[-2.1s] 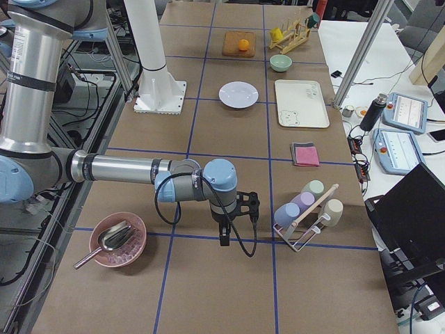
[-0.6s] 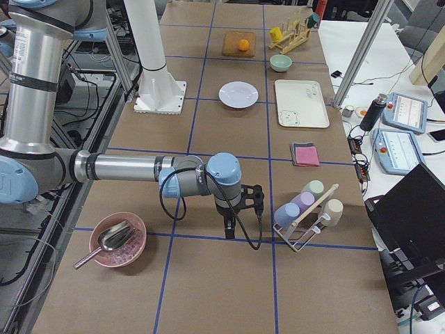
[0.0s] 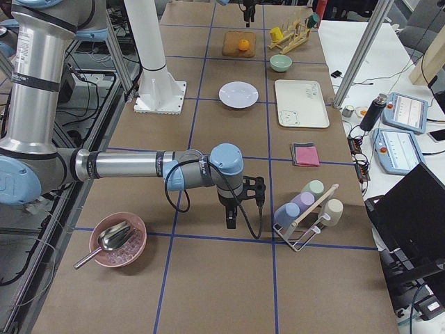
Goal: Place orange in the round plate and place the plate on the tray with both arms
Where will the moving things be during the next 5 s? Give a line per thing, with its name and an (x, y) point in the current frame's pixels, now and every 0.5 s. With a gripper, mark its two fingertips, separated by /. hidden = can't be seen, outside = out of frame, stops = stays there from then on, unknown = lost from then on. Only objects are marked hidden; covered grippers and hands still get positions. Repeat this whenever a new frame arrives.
orange: (243, 45) (243, 45) (243, 45) (244, 45) (244, 45) (244, 49) (240, 65) hidden hidden hidden hidden
robot's left gripper: (253, 24)/(248, 29) (248, 37)/(244, 43) (246, 41)/(242, 48) (247, 44)/(243, 51) (248, 46)/(244, 52) (252, 48)/(248, 53) (247, 62)/(244, 68) (240, 83)/(238, 91) (241, 93)/(239, 101) (244, 87)/(242, 96) (255, 58)/(251, 67)
robot's right gripper: (233, 202)/(233, 225) (233, 202)/(232, 225) (233, 202)/(232, 225) (233, 202)/(232, 226) (233, 202)/(232, 225) (235, 200)/(235, 223) (242, 183)/(246, 205) (250, 162)/(253, 184) (253, 148)/(255, 167) (252, 128)/(251, 147) (253, 109)/(248, 127)

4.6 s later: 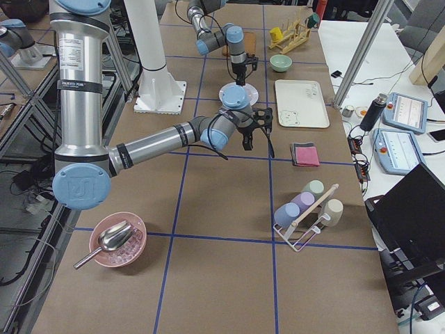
orange: hidden hidden (237, 95) (237, 95) (237, 95) (237, 95) (237, 95) (240, 94) (250, 89) (259, 84) (275, 89)
round white plate: (238, 95) (238, 95) (238, 95) (238, 95) (238, 95) (238, 95) (238, 95) (241, 93) (247, 88) (254, 83) (270, 88)
robot's left gripper: (245, 85)/(243, 94) (256, 53)/(252, 62) (266, 21)/(260, 28) outside/(260, 6) outside stops
robot's right gripper: (252, 125)/(251, 145) (254, 107)/(247, 125) (248, 94)/(239, 110) (235, 87)/(226, 102) (226, 86)/(217, 100) (226, 95)/(218, 108) (230, 99)/(223, 109) (233, 98)/(227, 107) (233, 99)/(232, 101) (243, 90)/(243, 91) (264, 88)/(264, 89)

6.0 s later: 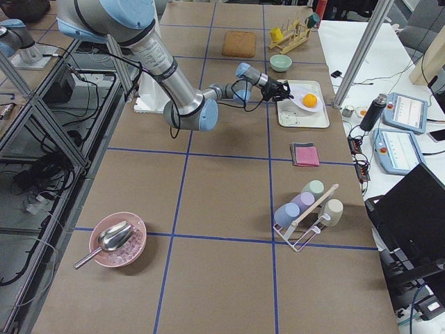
robot's right gripper: (293, 99)/(293, 99) (289, 90)/(281, 101) (282, 97)/(274, 112) (289, 118)/(288, 132) (284, 164)/(290, 181) (254, 202)/(260, 225) (236, 215)/(239, 239) (235, 209)/(237, 234) stops

